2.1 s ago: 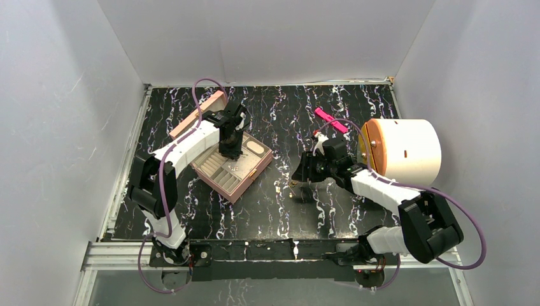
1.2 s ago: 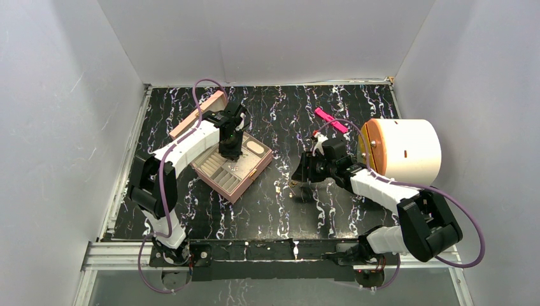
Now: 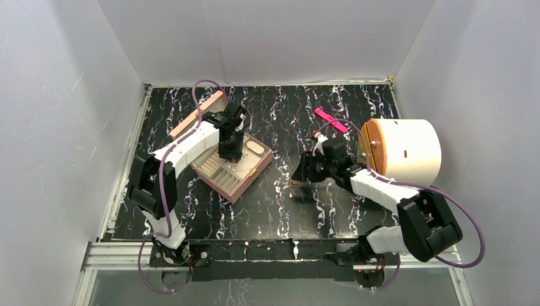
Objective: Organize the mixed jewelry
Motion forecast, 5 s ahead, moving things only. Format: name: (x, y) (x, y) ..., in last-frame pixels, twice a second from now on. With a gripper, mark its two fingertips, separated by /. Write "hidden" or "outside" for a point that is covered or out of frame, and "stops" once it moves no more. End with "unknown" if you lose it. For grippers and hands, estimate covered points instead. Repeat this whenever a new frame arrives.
small gold earring: (290, 195) (290, 195) (290, 195) hidden hidden hidden hidden hidden hidden (254, 172) (253, 172)
robot's left gripper: (231, 160)/(237, 161) (221, 139)/(237, 139) (207, 164)/(227, 164) (214, 184)/(231, 183) (217, 183)/(234, 181) (217, 183)/(234, 181) (217, 182)/(234, 181) (226, 181)/(241, 177) (244, 173)/(249, 166) (249, 171)/(250, 164) (252, 172)/(252, 167)
robot's right gripper: (292, 177)/(301, 176) (295, 168)/(305, 169) (280, 178)/(294, 176) (291, 196)/(296, 195) (290, 195)/(293, 195) (289, 195)/(290, 194) (290, 195)/(290, 195) (282, 182)/(282, 182) (263, 168)/(263, 168) (256, 171)/(256, 171) (254, 174)/(254, 174)

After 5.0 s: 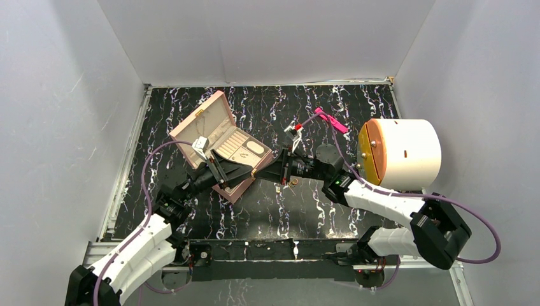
small gold earring: (253, 172) (254, 173) (254, 172) (254, 171) (253, 169) (248, 163) (243, 157) stops
robot's left gripper: (252, 172)/(252, 167) (254, 173)/(254, 170) (254, 171)/(254, 170) (252, 170)/(252, 169) (249, 163)/(250, 163) (243, 156)/(245, 155) (236, 156)/(240, 156) (236, 153)/(239, 153) (239, 156)/(242, 157) stops
robot's right gripper: (254, 174)/(254, 174) (253, 172)/(253, 172) (253, 172)/(253, 172) (253, 171)/(254, 170) (261, 170)/(263, 167) (274, 174)/(280, 174) (285, 184)/(292, 184) (289, 188)/(296, 187) stops

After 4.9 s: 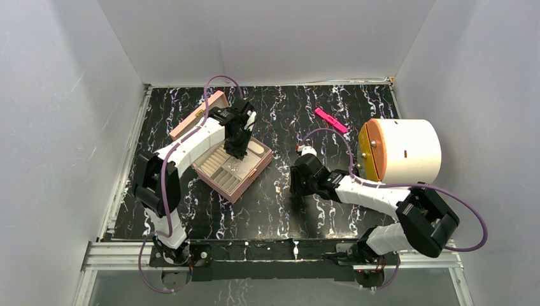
robot's left gripper: (239, 158)/(242, 159) (238, 158)/(241, 159) (240, 158)/(243, 159) (241, 154)/(244, 155) (240, 156)/(243, 157) (241, 157)/(244, 158) (241, 157)/(244, 158) (241, 158)/(244, 159) (238, 157)/(244, 158) (230, 143)/(245, 146) (209, 149)/(229, 152)
robot's right gripper: (291, 189)/(298, 188) (291, 189)/(299, 188) (291, 190)/(299, 189) (291, 190)/(299, 189) (291, 190)/(299, 189) (292, 191)/(299, 190) (292, 191)/(299, 190) (292, 191)/(300, 190) (292, 191)/(300, 190) (290, 190)/(299, 189) (281, 184)/(292, 182)

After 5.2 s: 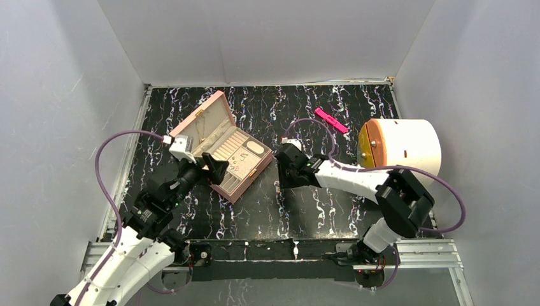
small gold earring: (278, 189) hidden hidden hidden hidden hidden (264, 164) (259, 162) stops
robot's left gripper: (209, 158)/(228, 161) (212, 160)/(231, 162) (213, 161)/(232, 162) (213, 161)/(232, 163) (213, 161)/(232, 163) (220, 163)/(238, 164) (243, 164)/(252, 160) (255, 167)/(257, 161) (259, 163)/(259, 160) stops
robot's right gripper: (280, 185)/(288, 184) (276, 187)/(282, 186) (279, 189)/(280, 188) (279, 188)/(280, 188) (278, 187)/(278, 187) (275, 182)/(275, 182) (266, 160)/(266, 160) (259, 160)/(259, 160) stops

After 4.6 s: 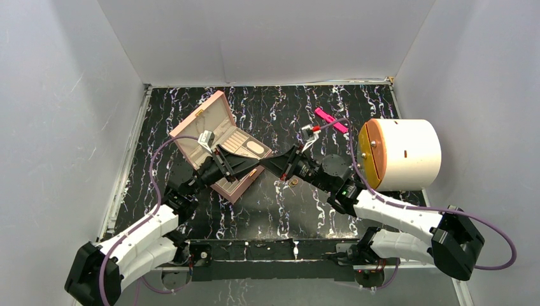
small gold earring: (259, 162) (259, 162) (260, 162) (260, 162) (260, 162) (260, 162) (261, 162) (252, 144) (247, 154) (245, 160) (244, 161)
robot's left gripper: (259, 162)/(258, 159) (259, 163)/(258, 159) (259, 164)/(258, 160) (260, 164)/(259, 161) (260, 164)/(259, 162) (259, 163)/(259, 161) (260, 162)/(260, 161) (248, 142)/(251, 141) (243, 152)/(246, 152) (241, 160)/(244, 160) (241, 159)/(244, 160)
robot's right gripper: (259, 160)/(259, 160) (260, 160)/(260, 160) (260, 161)/(260, 161) (260, 161)/(260, 161) (261, 160)/(261, 160) (260, 161)/(262, 160) (270, 159)/(274, 155) (282, 165)/(290, 164) (282, 177)/(290, 176) stops

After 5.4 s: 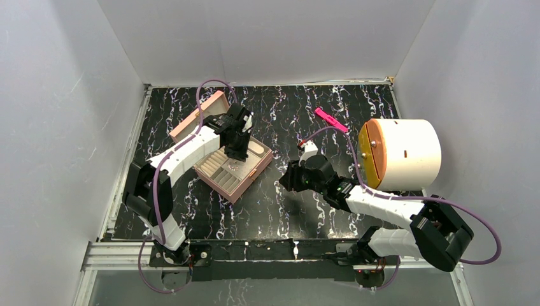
robot's left gripper: (241, 160)/(244, 160) (242, 158)/(244, 159) (242, 160)/(244, 160) (242, 160)/(244, 161) (240, 160)/(246, 161) (239, 154)/(248, 155) (216, 140)/(235, 142) (211, 160)/(229, 159) (214, 163)/(232, 161) stops
robot's right gripper: (280, 180)/(287, 178) (280, 180)/(287, 178) (280, 180)/(287, 178) (280, 180)/(287, 178) (280, 181)/(287, 179) (280, 181)/(287, 179) (283, 169)/(295, 168) (295, 182)/(300, 182) (289, 182)/(296, 181) (290, 182)/(293, 182) (286, 179)/(289, 179)

